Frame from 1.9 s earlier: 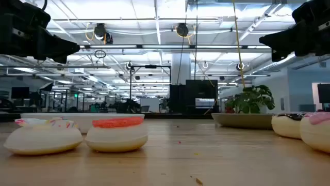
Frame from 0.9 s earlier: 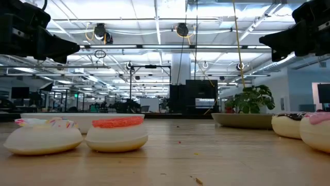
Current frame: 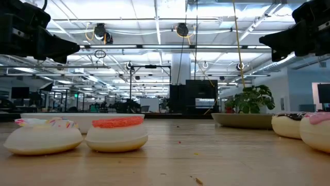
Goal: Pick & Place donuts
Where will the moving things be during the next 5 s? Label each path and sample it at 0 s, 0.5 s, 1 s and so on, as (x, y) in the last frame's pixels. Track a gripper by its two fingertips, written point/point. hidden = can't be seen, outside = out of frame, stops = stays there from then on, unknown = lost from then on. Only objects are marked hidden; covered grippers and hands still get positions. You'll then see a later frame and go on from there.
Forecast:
robot's left gripper: (81, 48)/(78, 46) (81, 48)/(78, 46) (81, 48)/(78, 46) (81, 48)/(78, 46) (81, 48)/(78, 46) (81, 48)/(78, 46) (81, 48)/(78, 46) (81, 48)/(78, 46) (81, 32)/(79, 30) (81, 42)/(79, 39) (87, 46)/(86, 45)
robot's right gripper: (265, 53)/(265, 53) (265, 53)/(265, 53) (265, 53)/(265, 53) (265, 53)/(265, 53) (265, 53)/(265, 53) (265, 53)/(265, 53) (265, 53)/(265, 53) (265, 53)/(265, 53) (265, 52)/(265, 52) (265, 51)/(265, 51) (264, 31)/(264, 31)

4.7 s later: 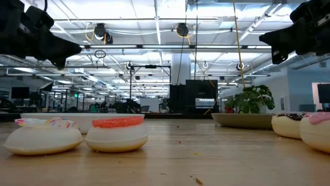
robot's left gripper: (84, 51)/(82, 49) (87, 46)/(86, 45) (86, 33)/(86, 32) (83, 20)/(83, 19) (84, 22)/(84, 21) (85, 28)/(85, 26) stops
robot's right gripper: (265, 51)/(265, 51) (259, 21)/(259, 21) (281, 23)/(281, 23) (329, 51)/(329, 52) outside outside outside outside outside outside outside

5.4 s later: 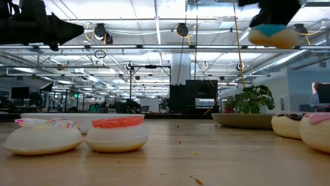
blue frosted donut: (273, 37) (268, 41) (263, 45) (254, 62) (237, 78) (239, 96) (246, 107) (246, 111) (247, 115) stops
robot's right gripper: (265, 52)/(265, 53) (258, 58)/(257, 58) (263, 58)/(263, 58) (253, 72)/(253, 72) (233, 90)/(233, 90) (243, 108)/(243, 108) (252, 121)/(252, 121) (250, 122)/(250, 122) (249, 122)/(248, 120) (243, 106)/(241, 104) (240, 71)/(238, 71)

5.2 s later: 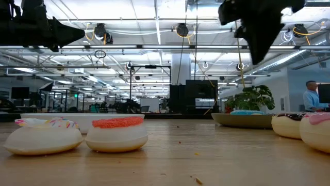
chocolate frosted donut: (298, 126) (298, 126) (298, 126) (298, 126) (298, 126) (298, 126) (298, 126) (298, 126) (296, 125) (283, 99) (256, 44)
robot's right gripper: (262, 69)/(260, 69) (271, 41)/(271, 41) (287, 24)/(287, 24) (284, 30)/(272, 39) (298, 46)/(266, 61) (302, 75)/(272, 82) (293, 101)/(264, 103) (298, 124)/(267, 122) (308, 160)/(277, 150) (273, 123)/(270, 123) (235, 49)/(234, 50)

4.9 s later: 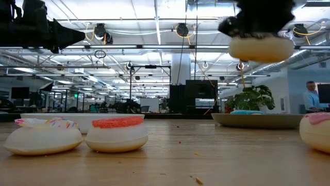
chocolate frosted donut: (261, 48) (240, 34) (240, 45) (234, 76) (232, 100) (237, 114) (235, 112) (231, 103) (237, 106) (236, 98) (232, 100)
robot's right gripper: (241, 60)/(240, 61) (230, 52)/(229, 52) (231, 54)/(230, 55) (224, 95)/(224, 95) (226, 117)/(226, 117) (228, 124)/(227, 124) (230, 124)/(225, 121) (229, 114)/(222, 112) (232, 117)/(223, 112) (234, 110)/(226, 106) (237, 111)/(230, 108)

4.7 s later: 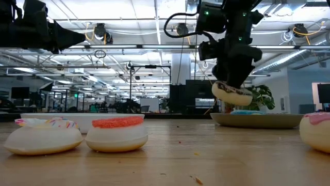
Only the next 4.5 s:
chocolate frosted donut: (232, 94) (232, 105) (232, 114) stops
pink frosted donut: (329, 132) (329, 132) (329, 132) (329, 132) (329, 132) (329, 132) (329, 132) (328, 130) (324, 126) (320, 122)
robot's right gripper: (229, 104)/(223, 105) (231, 110)/(226, 108) (236, 80)/(228, 81) (256, 46)/(255, 47) (312, 40)/(312, 40) (295, 37)/(295, 37) (321, 72)/(321, 73) outside/(306, 105) outside/(297, 140) outside/(313, 158)

